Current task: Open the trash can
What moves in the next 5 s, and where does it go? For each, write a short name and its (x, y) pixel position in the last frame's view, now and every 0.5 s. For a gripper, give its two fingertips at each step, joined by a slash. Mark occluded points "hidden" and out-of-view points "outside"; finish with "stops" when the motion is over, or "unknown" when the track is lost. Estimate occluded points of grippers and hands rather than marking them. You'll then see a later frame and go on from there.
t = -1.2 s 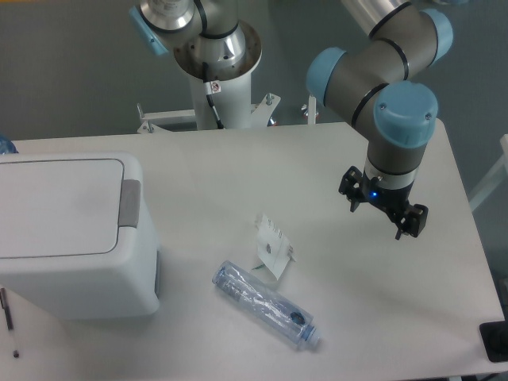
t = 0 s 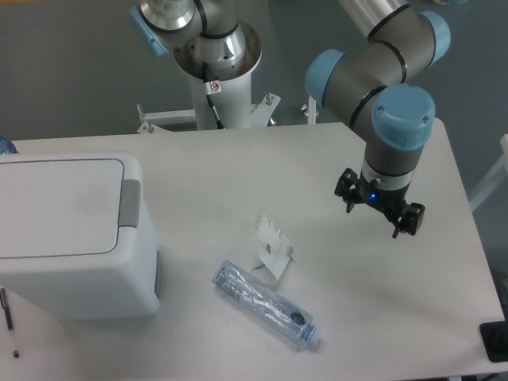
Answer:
gripper: (395, 232)/(353, 209) (388, 233)/(343, 213) (370, 226)/(327, 205) (350, 219)/(305, 200) (314, 226)/(266, 208) (250, 233)/(199, 214) (214, 222)/(159, 203) (201, 221)/(146, 204) (196, 220)/(140, 205) stops

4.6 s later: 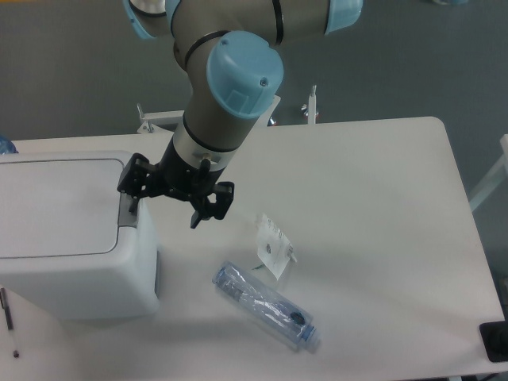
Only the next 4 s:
gripper: (192, 222)/(136, 206) (193, 222)/(137, 206) (193, 223)/(137, 208) (192, 222)/(137, 207) (195, 224)/(138, 208) (225, 229)/(167, 213) (311, 236)/(257, 225) (369, 239)/(321, 218) (398, 244)/(351, 222)

